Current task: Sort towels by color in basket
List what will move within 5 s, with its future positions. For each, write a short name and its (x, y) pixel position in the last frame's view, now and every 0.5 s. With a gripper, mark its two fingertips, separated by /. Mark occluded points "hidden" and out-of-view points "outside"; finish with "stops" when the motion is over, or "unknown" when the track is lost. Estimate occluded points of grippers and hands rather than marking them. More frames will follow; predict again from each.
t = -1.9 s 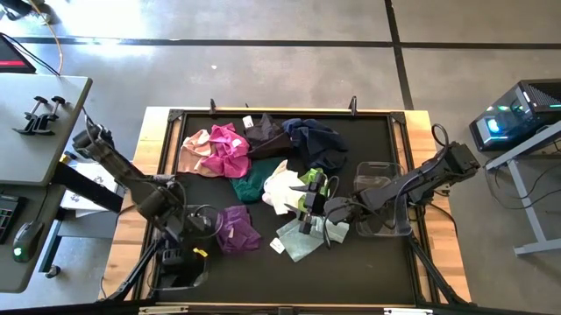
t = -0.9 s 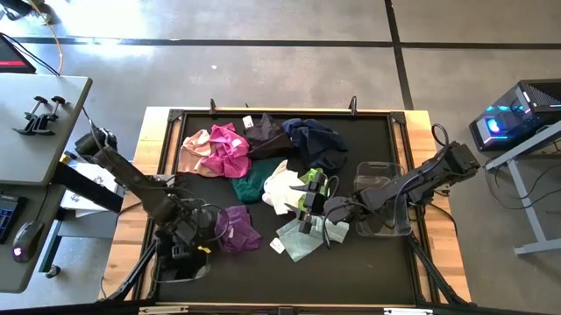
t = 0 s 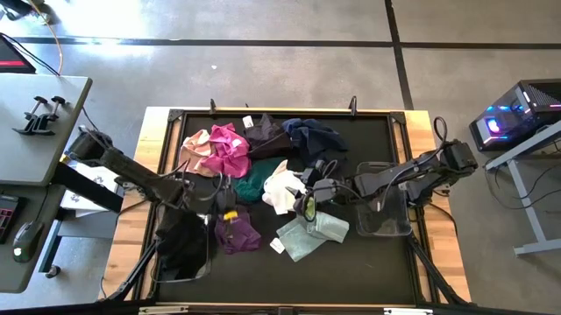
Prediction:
white cloth: (284, 187) (284, 187) (282, 182) (313, 186) (343, 189) (370, 202) (378, 208) stops
lime green cloth: (309, 191) (309, 191) (309, 191) (309, 191) (309, 191) (309, 191) (309, 191) (309, 191) (318, 190) (339, 189) (358, 188)
left gripper: (208, 228)/(224, 234) (221, 186)/(231, 172) (225, 190)/(226, 172) stops
right gripper: (286, 188)/(295, 174) (282, 192)/(288, 176) (280, 182)/(281, 178) (311, 185)/(313, 181) (342, 188)/(344, 185) (368, 200)/(371, 197) (367, 205)/(377, 195) (331, 201)/(340, 186) (316, 196)/(321, 182) (341, 191)/(344, 183) (362, 188)/(365, 185)

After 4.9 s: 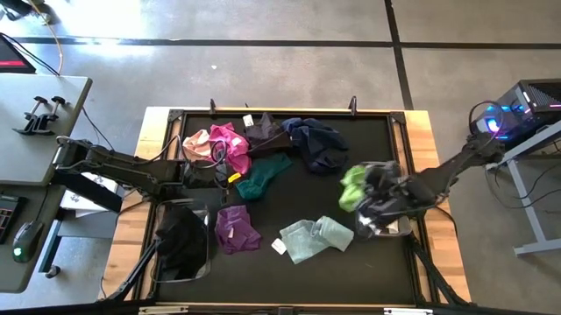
lime green cloth: (356, 187) (368, 191) (374, 193) (377, 194) (379, 194) stops
pale mint cloth: (314, 238) (314, 238) (314, 238) (314, 238) (314, 238) (314, 238) (314, 238) (319, 238) (304, 233) (340, 214) (363, 199)
right gripper: (360, 187)/(363, 184) (369, 192)/(372, 189) (375, 194)/(377, 190) (376, 195)/(380, 190) (376, 198)/(382, 191) (369, 198)/(378, 186) (310, 213)/(322, 198) (320, 237)/(321, 229) (295, 229)/(296, 225) (335, 214)/(338, 212) (361, 200)/(365, 198)

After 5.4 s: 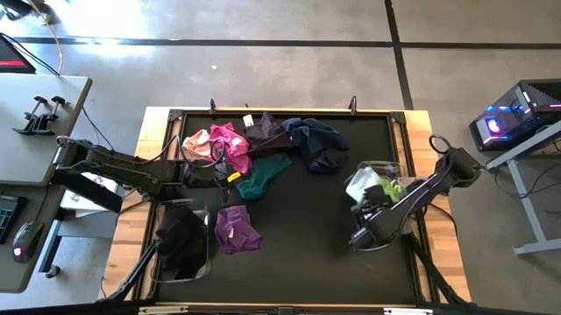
pale mint cloth: (367, 190) (372, 195) (377, 199) stops
right gripper: (366, 188)/(369, 186) (368, 189)/(371, 187) (370, 189)/(373, 187) (369, 188)/(375, 182) (367, 186)/(377, 176) (371, 191)/(379, 184) (374, 188)/(379, 184) (371, 186)/(379, 179) (369, 186)/(378, 176) (366, 183)/(373, 175) (363, 184)/(371, 173)

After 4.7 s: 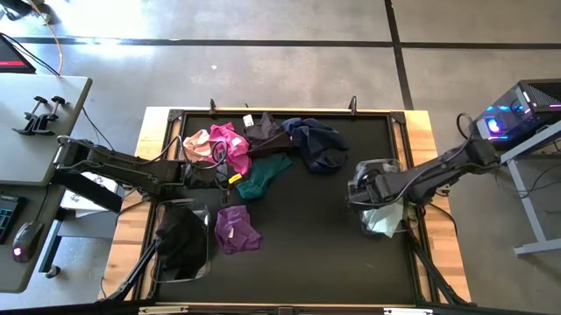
navy blue cloth: (316, 144) (316, 144) (316, 144) (316, 145) (315, 153) (316, 177) (291, 192) (280, 200) (284, 203) (285, 203) (275, 197)
left gripper: (225, 192)/(224, 174) (225, 192)/(224, 174) (225, 192)/(224, 174) (227, 192)/(226, 174) (234, 196)/(234, 176) (249, 200)/(249, 179) (266, 201)/(266, 181) (274, 202)/(275, 184) (279, 197)/(280, 187) (281, 191)/(281, 188) (265, 184)/(264, 181)
right gripper: (365, 182)/(371, 175) (361, 185)/(372, 172) (322, 172)/(331, 158) (308, 155)/(317, 142) (308, 160)/(313, 154) (307, 184)/(310, 181) (287, 201)/(288, 197) (281, 202)/(282, 199) (278, 197)/(278, 194) (277, 195)/(277, 191) (287, 202)/(288, 197)

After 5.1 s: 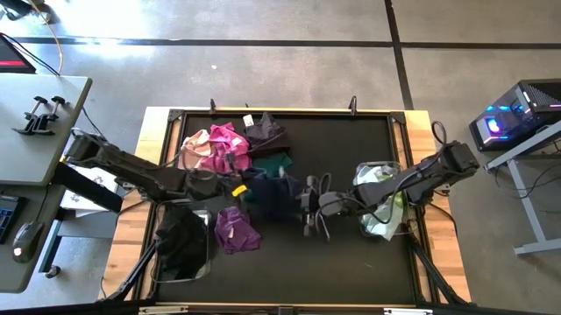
navy blue cloth: (273, 196) (268, 197) (264, 199) (261, 203) (256, 199) (257, 190) (262, 185) (265, 183) (267, 189) (269, 197) (270, 196)
left gripper: (262, 183)/(261, 179) (257, 180)/(256, 176) (253, 179)/(253, 176) (255, 185)/(255, 181) (252, 176)/(251, 173) (244, 163)/(241, 160) (238, 163)/(236, 160) (244, 170)/(242, 160) (256, 187)/(255, 165) (269, 197)/(271, 181) (271, 189)/(271, 185)
right gripper: (289, 203)/(290, 198) (284, 206)/(287, 194) (278, 208)/(281, 189) (266, 204)/(267, 188) (261, 202)/(262, 194) (269, 197)/(270, 194) (283, 187)/(285, 183) (288, 181)/(289, 178) (279, 186)/(280, 183) (271, 192)/(272, 188) (274, 201)/(276, 193)

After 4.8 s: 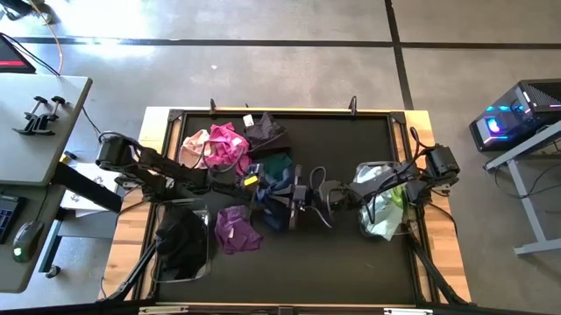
navy blue cloth: (273, 198) (266, 192) (208, 229) (182, 238) (191, 241) (184, 244) (176, 235) (173, 226) (183, 221) (199, 220) (200, 216)
left gripper: (274, 192)/(274, 187) (266, 186)/(266, 181) (201, 233)/(203, 230) (177, 248)/(181, 246) (188, 249)/(191, 246) (179, 250)/(183, 248) (167, 239)/(170, 237) (161, 229)/(164, 227) (168, 226)/(172, 223) (178, 229)/(182, 227) (181, 230)/(185, 227)
right gripper: (269, 196)/(270, 192) (282, 207)/(284, 194) (280, 210)/(281, 200) (279, 214)/(280, 205) (279, 217)/(280, 209) (279, 218)/(280, 210) (278, 216)/(279, 208) (278, 215)/(278, 206) (277, 214)/(278, 206) (277, 213)/(278, 204) (277, 209)/(277, 201)

